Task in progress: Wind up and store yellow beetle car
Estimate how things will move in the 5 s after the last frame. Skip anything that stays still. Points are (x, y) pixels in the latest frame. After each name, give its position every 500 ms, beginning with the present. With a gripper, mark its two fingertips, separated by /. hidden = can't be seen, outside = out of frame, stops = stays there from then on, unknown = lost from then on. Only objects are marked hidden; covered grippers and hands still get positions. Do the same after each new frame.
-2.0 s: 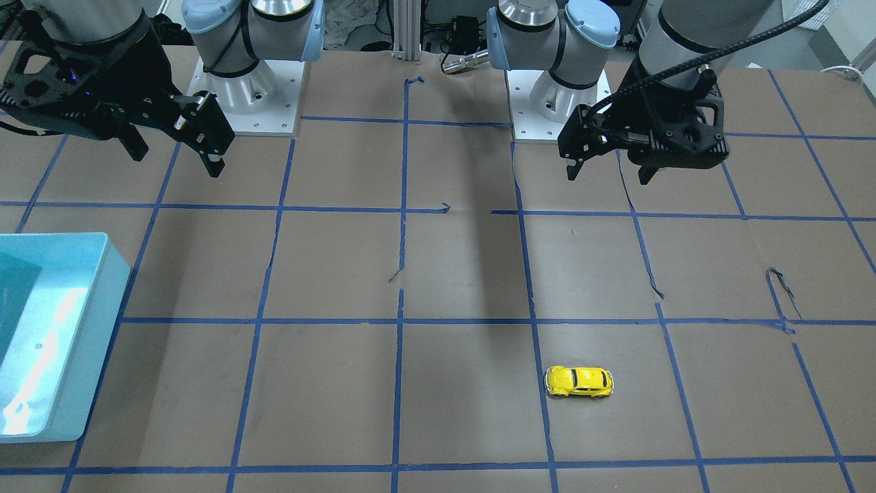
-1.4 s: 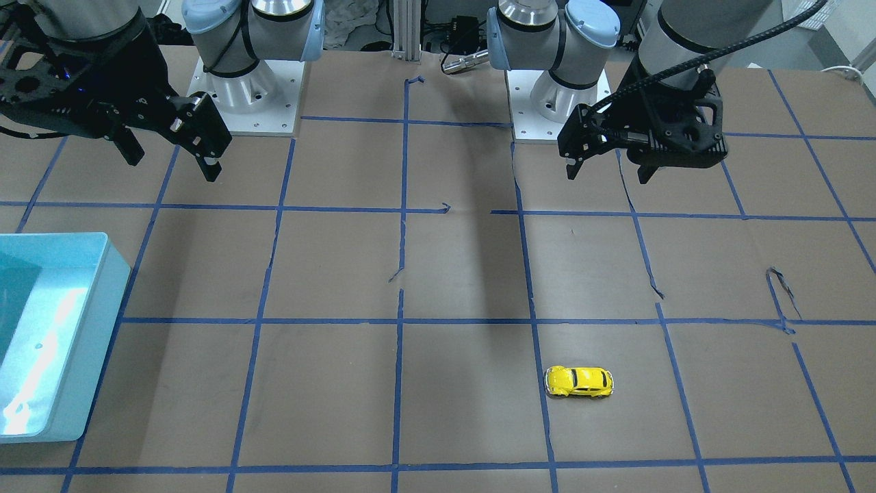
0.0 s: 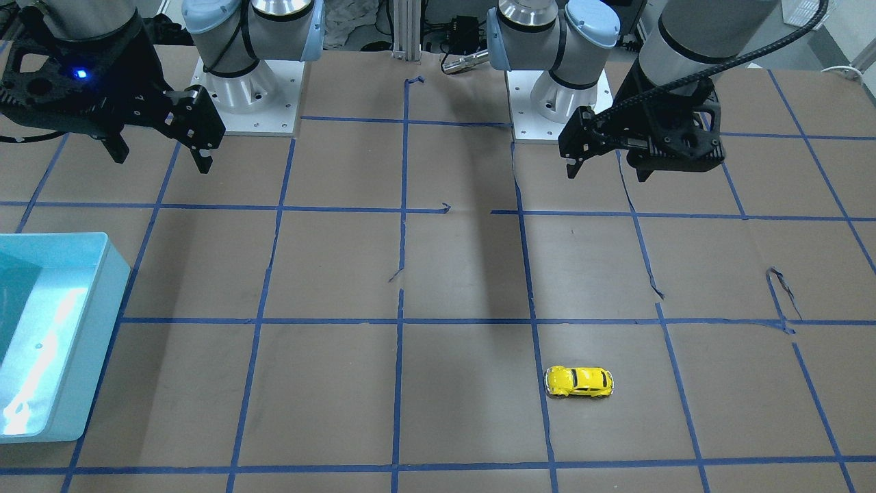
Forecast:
robot's left gripper: (634, 177)/(571, 173) (631, 175)/(568, 171) (631, 173)/(568, 169) (630, 195)/(569, 194) (624, 203)/(575, 227) (614, 226)/(594, 273) (599, 280)/(603, 334) (587, 329)/(599, 383) (579, 346)/(589, 398) stops

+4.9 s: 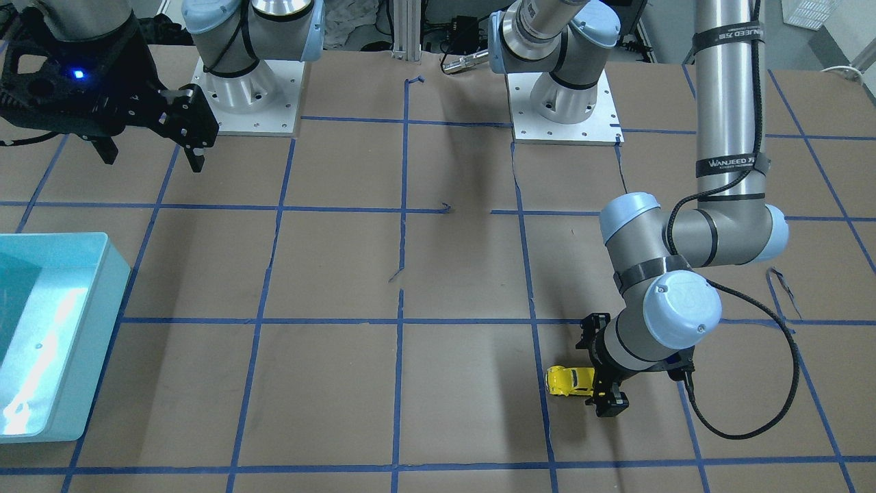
yellow beetle toy car: (579, 382) (568, 382) (557, 381) (538, 377) (518, 370) (519, 372) (520, 373) (547, 374) (586, 375) (615, 374) (580, 368)
robot's left gripper: (580, 349)/(590, 400) (580, 363)/(586, 390) (573, 369)/(579, 393) (537, 362)/(542, 387) (521, 356)/(523, 380) (520, 358)/(522, 382) (529, 362)/(531, 386) (555, 365)/(558, 389) (590, 367)/(594, 390) (622, 364)/(625, 387) (633, 357)/(638, 386)

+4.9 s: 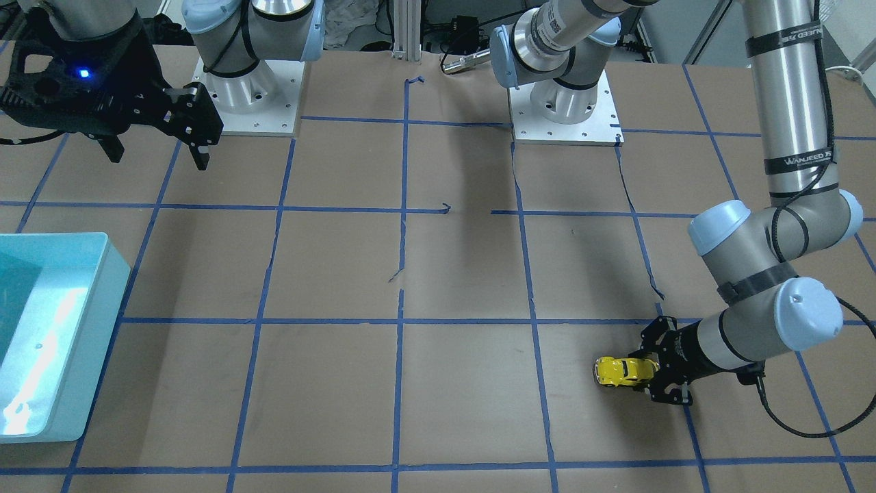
yellow beetle toy car: (627, 371) (464, 360) (301, 349) (162, 340) (167, 339) stops
robot's left gripper: (632, 360)/(636, 385) (638, 338)/(646, 389) (682, 309)/(666, 354) (678, 304)/(639, 337) (655, 284)/(604, 306) (634, 235)/(577, 249) (588, 182)/(530, 187) (590, 173)/(529, 167) (613, 187)/(551, 183) (630, 186)/(568, 183) (638, 184)/(575, 183)
robot's right gripper: (200, 164)/(121, 157) (200, 164)/(121, 157) (200, 164)/(121, 157) (201, 163)/(122, 157) (201, 164)/(123, 158) (227, 185)/(158, 180) (246, 212)/(186, 227) (247, 235)/(201, 270) (234, 255)/(206, 298) (208, 278)/(199, 322) (190, 294)/(194, 338)

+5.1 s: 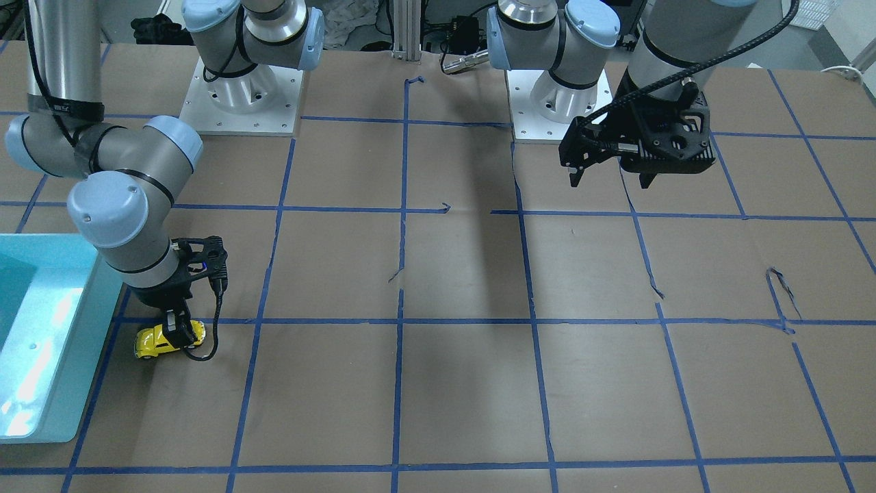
yellow beetle toy car: (170, 338) (163, 336) (155, 334) (144, 332) (111, 326) (74, 323) (32, 321) (25, 323) (31, 325) (37, 328) (38, 329)
robot's left gripper: (638, 184)/(575, 183) (635, 185)/(572, 183) (632, 186)/(569, 183) (627, 190)/(565, 187) (629, 190)/(567, 187) (629, 187)/(567, 184) (623, 188)/(561, 185) (620, 196)/(559, 195) (623, 195)/(563, 195) (625, 194)/(564, 194) (629, 190)/(567, 190)
robot's right gripper: (186, 297)/(190, 340) (176, 309)/(178, 346) (170, 323)/(171, 346) (165, 315)/(162, 340) (127, 308)/(122, 337) (70, 302)/(62, 332) (29, 305)/(18, 333) (48, 314)/(39, 339) (57, 309)/(46, 340) (40, 266)/(18, 318) outside

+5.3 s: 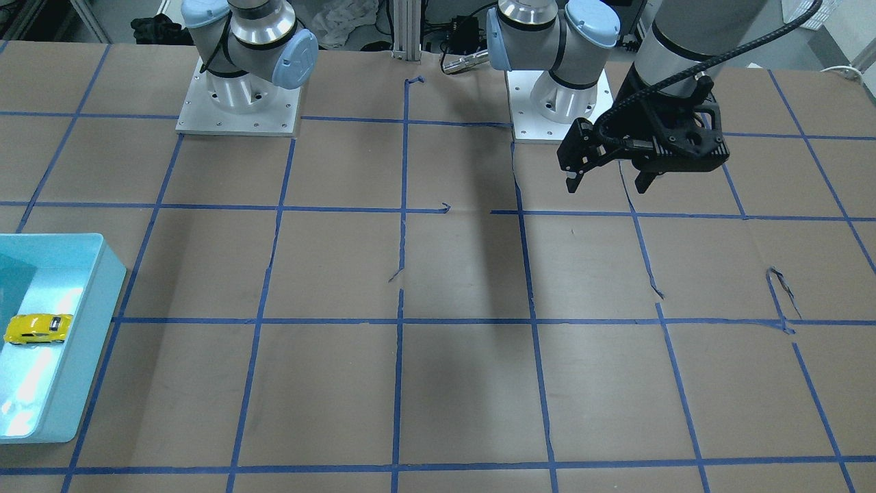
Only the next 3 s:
robot's left gripper: (635, 189)/(572, 189) (647, 188)/(582, 186) (655, 188)/(589, 185) (654, 188)/(588, 184) (654, 189)/(588, 185) (657, 188)/(591, 184) (642, 190)/(577, 183)
robot's right gripper: outside (37, 158)/outside (153, 158)/(80, 195) (230, 158)/(154, 175) (243, 168)/(167, 178) stops

